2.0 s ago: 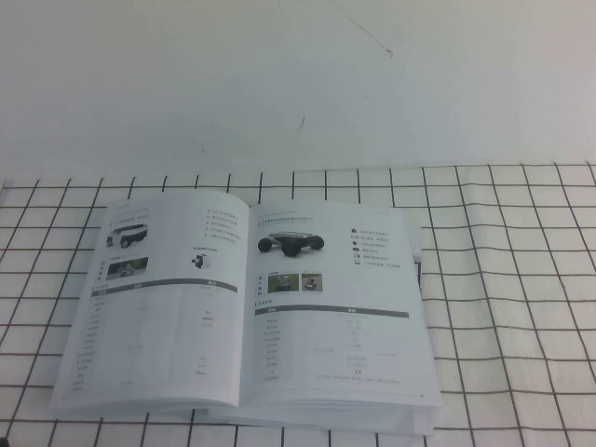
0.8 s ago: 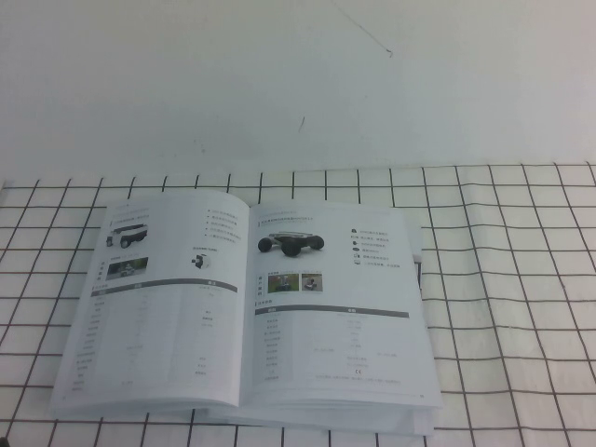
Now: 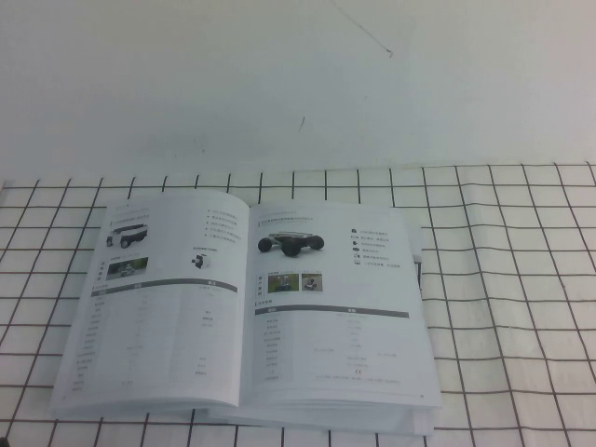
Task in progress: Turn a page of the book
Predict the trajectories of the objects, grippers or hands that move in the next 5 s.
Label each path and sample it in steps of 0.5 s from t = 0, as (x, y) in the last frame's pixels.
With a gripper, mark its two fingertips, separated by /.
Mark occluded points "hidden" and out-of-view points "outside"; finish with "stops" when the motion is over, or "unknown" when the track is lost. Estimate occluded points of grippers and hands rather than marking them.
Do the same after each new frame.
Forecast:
robot's left gripper: outside outside outside outside outside outside outside outside outside (122, 305)/(122, 305) (146, 367)/(146, 367)
robot's right gripper: outside outside outside outside outside outside outside outside outside (566, 263)/(566, 263) (483, 326)/(483, 326)

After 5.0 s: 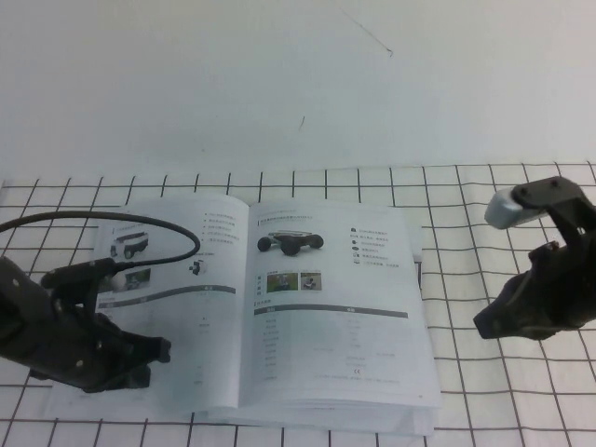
robot's left gripper: (146, 367)/(146, 367) (155, 377)/(155, 377) (155, 377)/(155, 377) (156, 377)/(156, 377) (156, 377)/(156, 377) (156, 376)/(156, 376) stops
robot's right gripper: (483, 326)/(483, 326) (429, 338)/(452, 330) (407, 331)/(431, 326) (400, 331)/(424, 327) (385, 328)/(408, 326) (380, 321)/(402, 316) (399, 330)/(421, 323) (383, 329)/(405, 324) (398, 330)/(421, 321) (375, 331)/(395, 325) (360, 320)/(378, 316)

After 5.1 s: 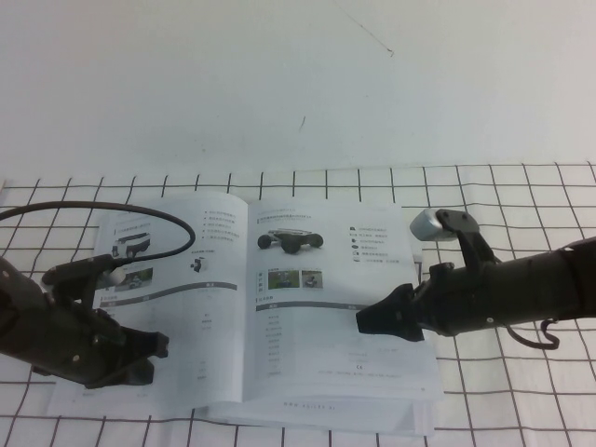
open book: (247, 305) (248, 305) (255, 291) (251, 291) (250, 290) (269, 285) (273, 284) stops
robot's left gripper: (159, 373)/(159, 373) (162, 370)/(162, 370) (162, 337)/(162, 337) (110, 297)/(110, 297) (116, 335)/(116, 335) (150, 337)/(150, 338) stops
robot's right gripper: (359, 321)/(378, 317) (387, 302)/(409, 295) (400, 323)/(429, 313) (396, 335)/(424, 326) (392, 337)/(418, 329) (388, 332)/(415, 326) (407, 326)/(435, 320) (412, 332)/(440, 324) (416, 331)/(446, 323) (400, 320)/(428, 314) (382, 314)/(409, 308)

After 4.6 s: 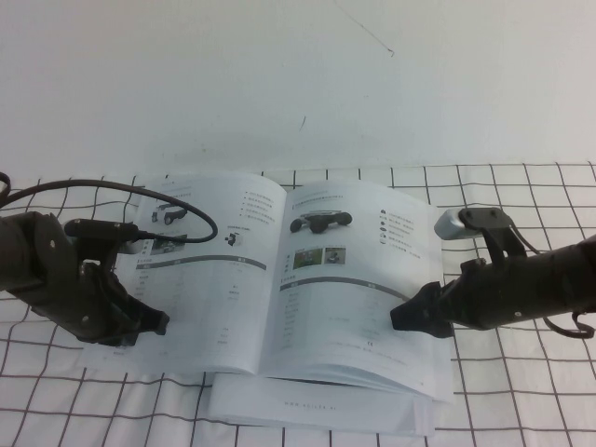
open book: (273, 283) (276, 281) (275, 280) (273, 279) (271, 277) (270, 276) (268, 275) (270, 271) (271, 267) (273, 263) (273, 259)
robot's left gripper: (153, 336)/(153, 336) (155, 332)/(156, 332) (156, 275)/(156, 276) (249, 284)/(255, 290) (274, 288)/(299, 322) (323, 412)/(324, 414) (318, 360)/(318, 361) (317, 355)/(317, 355) (312, 338)/(312, 338) (311, 324)/(311, 324) (310, 320)/(310, 320)
robot's right gripper: (394, 321)/(422, 314) (381, 312)/(408, 306) (367, 311)/(392, 308) (361, 310)/(385, 309) (360, 308)/(384, 307) (358, 304)/(382, 304) (355, 294)/(378, 295) (354, 294)/(377, 294) (351, 293)/(371, 292) (437, 243)/(453, 250) (426, 240)/(429, 241)

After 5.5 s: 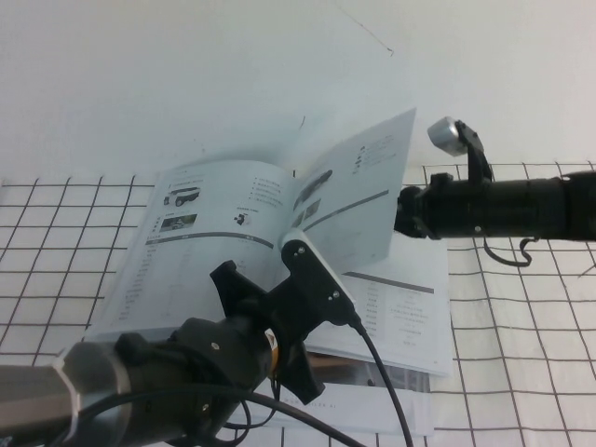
open book: (274, 256) (274, 255) (275, 247) (278, 252) (281, 257) (283, 263) (285, 283) (286, 293) stops
robot's left gripper: (312, 316)/(312, 317) (312, 275)/(313, 275) (206, 167)/(206, 167) (110, 153)/(110, 154) (90, 164)/(91, 164) (92, 172)/(93, 172) (97, 184)/(97, 184) (85, 199)/(86, 199) outside outside outside
robot's right gripper: (359, 213)/(359, 213) (287, 185)/(287, 185) (243, 203)/(243, 203) (198, 306)/(198, 306) (205, 301)/(205, 301) (237, 213)/(237, 213) (234, 290)/(234, 290) (232, 236)/(232, 236) outside outside outside

